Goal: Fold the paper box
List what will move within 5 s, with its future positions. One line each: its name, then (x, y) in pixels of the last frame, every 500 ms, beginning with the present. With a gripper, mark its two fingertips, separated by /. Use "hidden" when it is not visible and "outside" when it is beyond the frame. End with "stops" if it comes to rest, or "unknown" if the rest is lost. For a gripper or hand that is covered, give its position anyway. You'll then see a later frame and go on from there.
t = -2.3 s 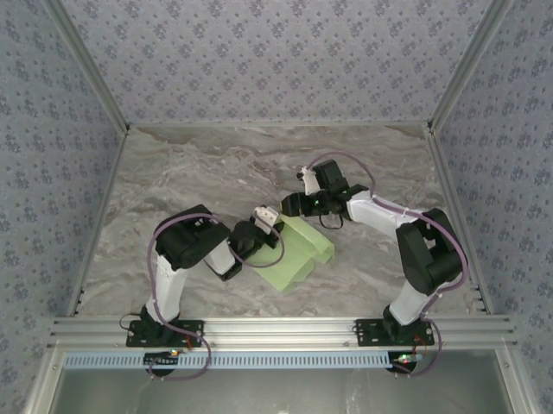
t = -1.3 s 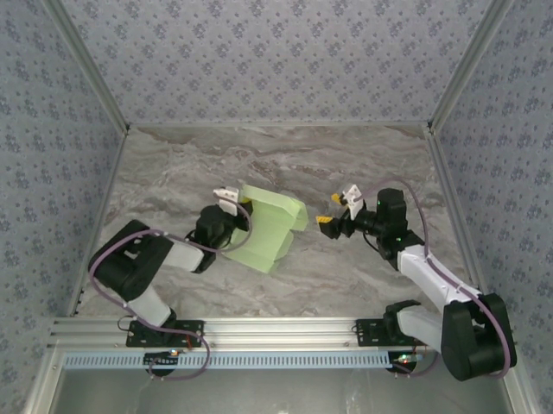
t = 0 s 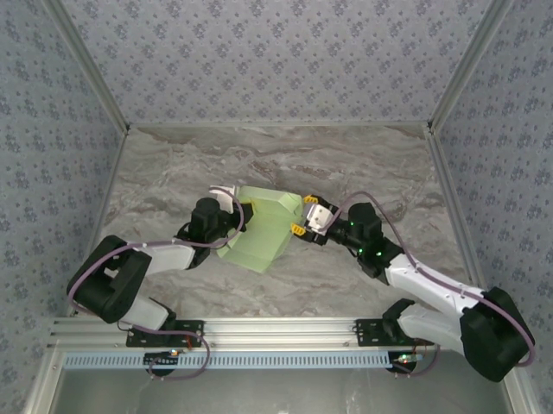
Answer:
light green paper box: (261, 227) (260, 225) (258, 224) (257, 224) (255, 224) (252, 222) stops
robot's left gripper: (251, 203)/(252, 204) (250, 203)/(251, 203) (247, 199)/(248, 199) (251, 202)/(251, 202) (252, 203)/(253, 203) (244, 199)/(245, 199) (236, 198)/(237, 198) stops
robot's right gripper: (292, 223)/(301, 202) (287, 227)/(297, 204) (304, 230)/(313, 206) (309, 219)/(313, 201) (289, 225)/(294, 209) (274, 215)/(286, 199) (280, 209)/(294, 194) (287, 210)/(297, 196) (279, 207)/(286, 197) (272, 202)/(281, 192) (271, 204)/(281, 194)

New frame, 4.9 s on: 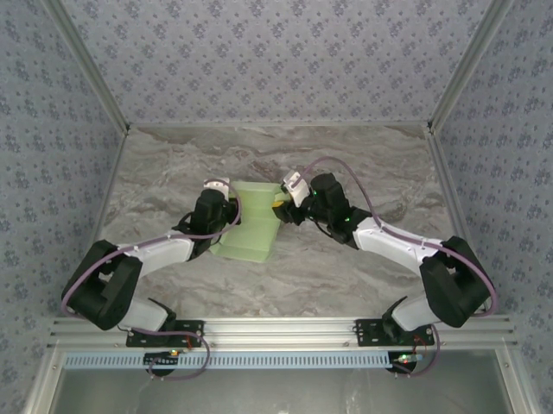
robot's right gripper: (273, 204)/(282, 194) (266, 207)/(280, 194) (287, 222)/(295, 199) (297, 216)/(304, 200) (285, 218)/(288, 211) (281, 211)/(286, 203) (280, 208)/(289, 195) (278, 217)/(287, 196) (281, 206)/(291, 192) (271, 204)/(284, 193) (275, 191)/(289, 186)

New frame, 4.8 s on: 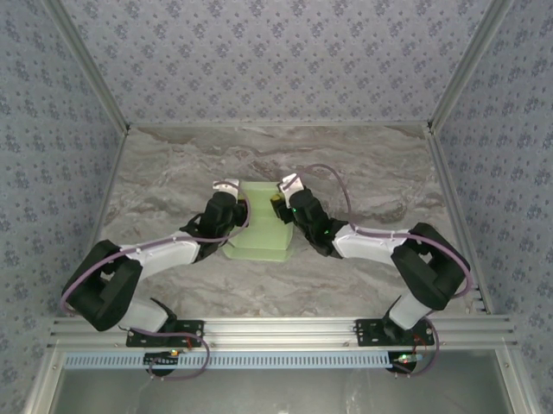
robot's right gripper: (277, 196)/(292, 189) (269, 191)/(284, 188) (265, 206)/(281, 193) (288, 205)/(301, 187) (287, 205)/(295, 194) (274, 196)/(282, 191) (275, 184)/(282, 182) (282, 184)/(283, 183) (272, 190)/(285, 187) (276, 204)/(289, 199) (283, 193)/(287, 192)

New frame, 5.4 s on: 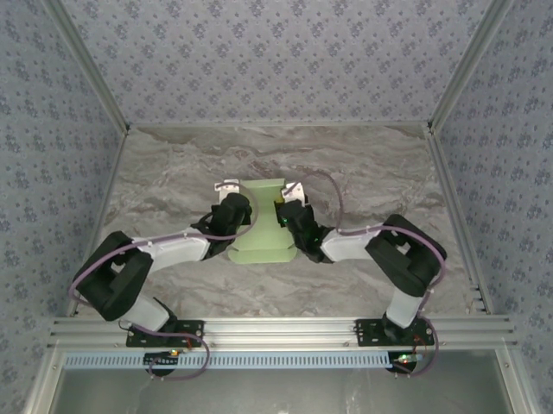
light green paper box: (262, 221) (266, 212) (270, 205) (278, 202) (293, 201) (308, 214) (319, 243) (304, 248) (296, 254) stops
robot's left gripper: (236, 200)/(237, 200) (241, 193)/(242, 193) (236, 203)/(237, 202) (238, 206)/(242, 203) (230, 212)/(248, 200) (222, 204)/(243, 197) (231, 213)/(250, 207) (226, 222)/(244, 215) (237, 224)/(255, 224) (234, 237)/(251, 244) (248, 244)/(263, 254)
robot's right gripper: (282, 198)/(295, 195) (296, 197)/(314, 192) (292, 222)/(305, 231) (286, 218)/(287, 220) (317, 208)/(318, 208) (328, 204)/(330, 204) (321, 212)/(322, 209) (286, 210)/(286, 197) (321, 201)/(334, 186) (323, 245)/(338, 227) (317, 231)/(321, 224)

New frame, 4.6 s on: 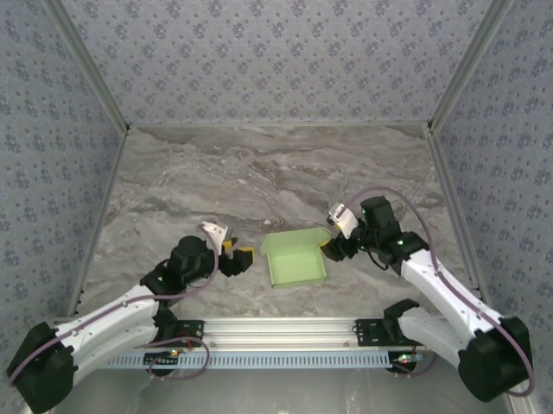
light green paper box: (296, 256) (295, 253) (288, 233) (285, 226) (278, 227) (276, 224) (271, 231) (270, 237) (273, 240) (270, 239) (267, 241)
robot's left gripper: (236, 240)/(253, 249) (248, 243)/(264, 253) (230, 221)/(249, 225) (238, 221)/(256, 225) (253, 207)/(261, 209) (252, 208)/(256, 209) (249, 215)/(253, 215) (248, 223)/(252, 223) (247, 226)/(251, 227) (237, 225)/(253, 227) (213, 219)/(241, 222)
robot's right gripper: (321, 244)/(335, 227) (317, 228)/(319, 225) (309, 208)/(310, 207) (312, 208)/(320, 200) (299, 219)/(304, 215) (298, 213)/(300, 212) (291, 220)/(296, 217) (287, 223)/(295, 221) (285, 245)/(299, 235) (302, 229)/(323, 225) (299, 214)/(319, 224)

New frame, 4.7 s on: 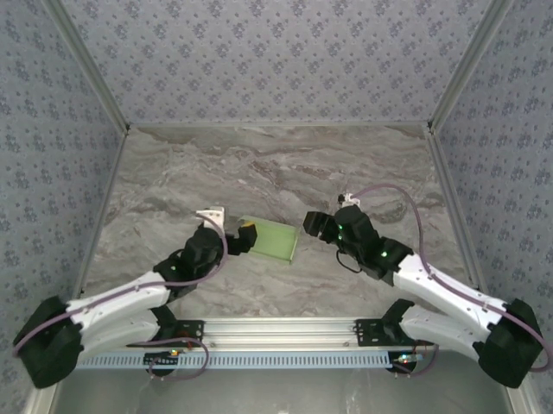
light green paper box: (268, 239) (266, 242) (265, 245) (264, 248) (263, 245) (265, 238) (266, 233) (264, 229) (262, 226) (259, 222) (258, 218)
robot's left gripper: (225, 221)/(251, 224) (208, 211)/(236, 209) (219, 220)/(245, 216) (225, 240)/(247, 236) (235, 236)/(250, 232) (230, 235)/(246, 230) (225, 237)/(242, 232) (238, 229)/(244, 227) (234, 228)/(240, 225) (229, 226)/(236, 224) (234, 224)/(241, 221)
robot's right gripper: (308, 217)/(329, 222) (291, 211)/(313, 217) (290, 232)/(310, 230) (290, 228)/(312, 223) (286, 249)/(302, 257) (278, 216)/(293, 225) (297, 209)/(315, 212) (296, 224)/(312, 228) (287, 226)/(301, 236) (278, 217)/(290, 228) (287, 215)/(298, 227)

